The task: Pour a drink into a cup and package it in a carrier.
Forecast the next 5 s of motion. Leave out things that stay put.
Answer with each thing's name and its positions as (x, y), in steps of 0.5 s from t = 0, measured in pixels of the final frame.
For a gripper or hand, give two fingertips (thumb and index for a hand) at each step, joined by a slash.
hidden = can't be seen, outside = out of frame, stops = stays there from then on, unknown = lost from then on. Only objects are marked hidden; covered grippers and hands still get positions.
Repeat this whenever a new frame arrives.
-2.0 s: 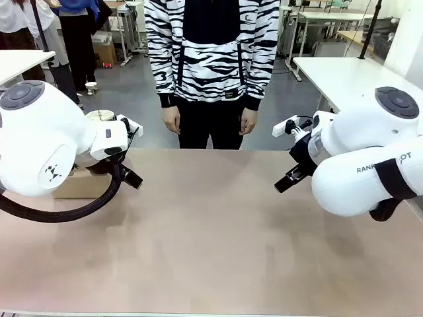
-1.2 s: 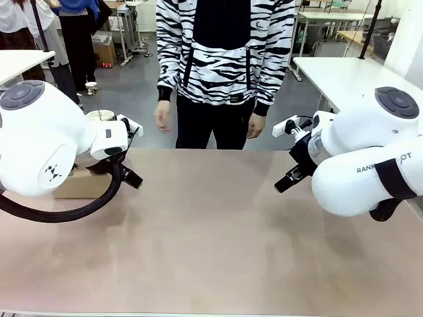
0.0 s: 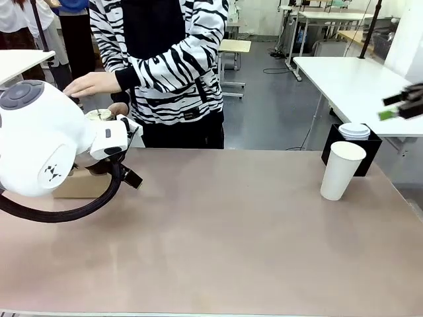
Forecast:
white paper cup: (342, 171) (342, 171) (342, 171) (342, 171) (342, 171) (342, 171) (338, 172) (335, 172) (333, 171) (332, 170) (331, 163)
glass French press: (104, 140) (104, 140) (104, 140) (104, 140) (104, 140) (104, 140) (139, 114) (190, 89) (181, 90) (171, 92) (174, 92)
hand on the left: (110, 110)/(114, 118) (110, 110)/(114, 118) (110, 110)/(114, 118) (112, 112)/(116, 119) outside outside (134, 91)/(132, 100) (178, 58)/(177, 70) (169, 60)/(168, 71) (157, 61)/(159, 74) (162, 60)/(160, 73)
hand on the right: (75, 94)/(63, 92) (79, 99)/(68, 96) (83, 104)/(73, 100) (89, 112)/(77, 108) (93, 116)/(82, 113) (93, 116)/(82, 112) (132, 90)/(119, 85) (190, 60)/(180, 54) (183, 60)/(173, 54) (172, 62)/(162, 57) (175, 62)/(164, 57)
robot's right gripper: (384, 110)/(378, 121) (392, 120)/(388, 132) (408, 142)/(411, 152) (389, 164)/(393, 177) (382, 167)/(384, 181) (367, 172)/(368, 186) (352, 175)/(354, 189) (339, 179)/(338, 192) (330, 176)/(329, 189) (326, 176)/(325, 187) (325, 176)/(325, 186)

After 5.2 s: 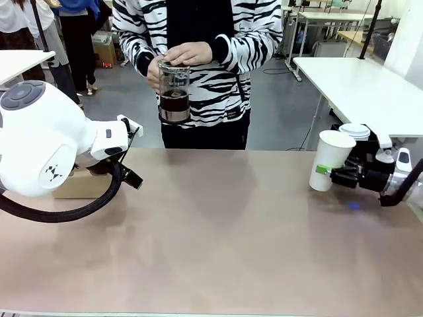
white paper cup: (330, 160) (291, 136) (257, 131) (252, 136) stops
glass French press: (174, 92) (185, 86) (195, 84) (205, 87) (212, 90) (219, 94) (225, 102) (227, 103) stops
hand on the left: (163, 60)/(161, 72) (175, 55)/(174, 66) (186, 54)/(185, 66) (195, 58)/(194, 70) (204, 63)/(202, 74) (214, 69)/(211, 78) (227, 79)/(222, 87) (235, 79)/(229, 87) (239, 79)/(232, 87) (241, 79)/(234, 87) (243, 81)/(237, 89)
hand on the right: (176, 61)/(165, 57) (191, 56)/(180, 52) (203, 54)/(193, 50) (211, 55)/(205, 53) (214, 56)/(214, 57) (218, 58)/(225, 63) (230, 66)/(243, 79) (233, 68)/(251, 84) (235, 69)/(253, 86) (236, 71)/(255, 88) (238, 73)/(255, 89)
robot's right gripper: (325, 169)/(322, 179) (282, 140)/(273, 147) (256, 142)/(246, 148) (252, 145)/(242, 152) stops

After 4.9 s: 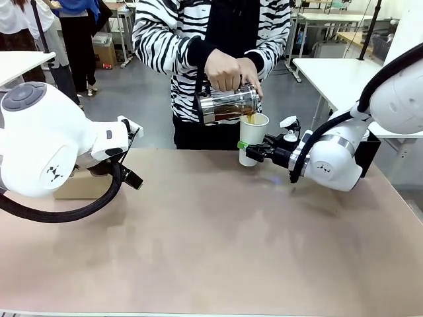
glass French press: (228, 105) (226, 108) (221, 110) (182, 118) (120, 134) (105, 139) stops
white plastic lid: (354, 129) (354, 129) (354, 129) (354, 129) (354, 129) (354, 129) (354, 129) (354, 129) (354, 129) (354, 129) (339, 99)
hand on the left: (243, 81)/(237, 89) (234, 85)/(228, 93) (215, 89)/(212, 97) (176, 97)/(176, 105) (125, 108)/(127, 117) (113, 112)/(116, 119) (134, 122)/(135, 129) (160, 133)/(159, 141) (186, 145)/(183, 153) (210, 141)/(210, 148) (230, 145)/(232, 152)
hand on the right: (237, 73)/(255, 89) (230, 69)/(249, 87) (214, 68)/(227, 80) (175, 82)/(176, 87) (123, 106)/(108, 104) (111, 114)/(92, 110) (168, 113)/(157, 112) (239, 111)/(238, 114) (311, 109)/(320, 116) (334, 115)/(343, 124) (330, 90)/(346, 104)

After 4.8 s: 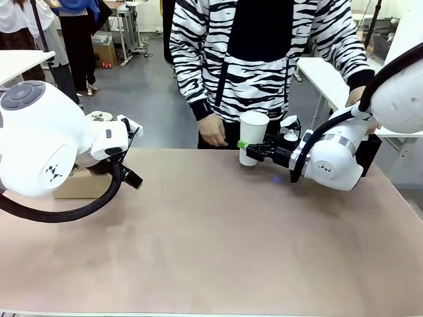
white paper cup: (252, 137) (252, 137) (252, 137) (252, 138) (252, 139) (252, 139) (252, 139) (252, 139) (265, 115) (292, 67) (309, 37)
glass French press: (104, 140) (104, 140) (104, 140) (104, 140) (104, 140) (104, 140) (104, 140) (104, 140) (111, 138) (208, 123) (302, 100)
white plastic lid: (354, 129) (314, 77) (264, 111) (254, 119) (254, 119) (254, 118) (254, 118) (254, 118) (268, 92) hidden hidden
hand on the left: (225, 138)/(225, 145) (236, 152)/(238, 159) (238, 153)/(239, 161) (239, 154)/(240, 162) (239, 154)/(240, 163) (198, 149)/(197, 156) (142, 130)/(142, 137) (110, 114)/(113, 122) (113, 110)/(118, 117) (202, 102)/(203, 109) (292, 88)/(292, 95)
hand on the right: (348, 119)/(357, 129) (302, 69)/(323, 86) (246, 105)/(262, 117) (238, 115)/(248, 126) (240, 109)/(251, 122) (255, 120)/(260, 129) (265, 131)/(267, 138) (263, 131)/(264, 138) outside outside outside
robot's right gripper: (253, 147)/(242, 153) (253, 147)/(242, 153) (253, 147)/(242, 153) (253, 147)/(243, 153) (253, 147)/(242, 154) (253, 147)/(242, 154) (253, 147)/(242, 154) (253, 147)/(242, 154) (261, 132)/(250, 139) (286, 73)/(277, 79) (297, 45)/(289, 48)

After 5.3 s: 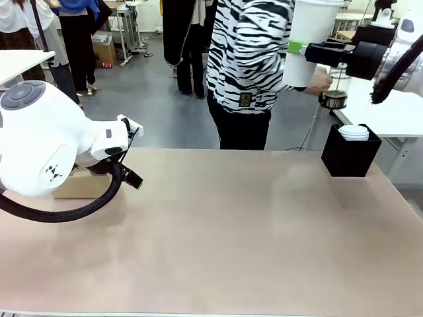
glass French press: (336, 83) (338, 62) hidden hidden hidden hidden (373, 61) stops
brown cardboard cup carrier: (81, 172) (81, 172) (81, 172) (81, 172) (81, 172) (81, 172) (81, 172) (80, 172) (79, 172) (84, 156) (102, 140)
white paper cup with lid: hidden hidden (58, 162) (58, 162) (58, 162) (58, 162) (58, 162) (57, 162) (56, 161) (59, 145) (75, 128)
hand on the left: (329, 75)/(331, 82) (329, 59)/(331, 67) outside outside outside outside outside outside (315, 80)/(313, 84) (253, 79)/(254, 84) (221, 79)/(220, 83)
robot's left gripper: (144, 198)/(123, 183) (144, 198)/(123, 183) (140, 186)/(117, 172) (100, 128)/(71, 119) (77, 136)/(45, 133) (82, 138)/(49, 137) (74, 142)/(69, 141) (79, 146)/(68, 146) (74, 146)/(73, 146) (74, 143)/(73, 143) (87, 104)/(86, 104)

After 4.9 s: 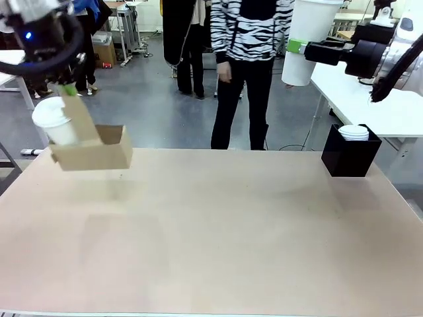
white paper cup: (309, 40) (309, 40) (309, 40) (309, 40) (309, 40) (309, 40) (296, 50) (274, 66) (252, 83) (243, 89) (243, 90)
white plastic lid: (319, 0) (319, 0) (319, 0) (319, 0) (319, 0) (319, 0) (305, 11) (281, 29) (257, 48) (248, 55) (248, 55)
brown cardboard cup carrier: (89, 140) (154, 140) (194, 172) (198, 196) (199, 203) stops
white paper cup with lid: (61, 129) (129, 125) (172, 158) (180, 183) (180, 190) stops
hand on the left: (230, 79)/(229, 83) (186, 81)/(186, 85) outside (180, 92)/(182, 98) (173, 105)/(173, 111) (169, 119)/(168, 125) (172, 128)/(172, 135) (177, 135)/(177, 142) (183, 142)/(182, 150) (179, 146)/(177, 153) (172, 147)/(171, 155)
hand on the right: (287, 83)/(288, 88) (247, 85)/(246, 89) (251, 91)/(249, 96) (249, 102)/(248, 107) (245, 105)/(245, 111) (244, 112)/(243, 118) (249, 122)/(247, 128) (256, 130)/(254, 136) (263, 137)/(260, 143) (266, 144)/(265, 150) (266, 147)/(268, 153)
robot's left gripper: (78, 113)/(78, 113) (147, 100)/(146, 100) (198, 137)/(198, 137) (207, 165)/(206, 165) (209, 173)/(208, 173) (220, 172)/(197, 171) (224, 148)/(190, 148) (180, 96)/(144, 102) (101, 129)/(83, 122) (113, 145)/(95, 135) (109, 153)/(92, 140)
robot's right gripper: (297, 52)/(288, 55) (297, 52)/(288, 55) (297, 52)/(288, 55) (297, 52)/(288, 55) (297, 52)/(288, 55) (297, 52)/(288, 55) (295, 52)/(287, 55) (254, 60)/(258, 61) (229, 87)/(238, 98) (228, 96)/(237, 110) (224, 118)/(235, 131)

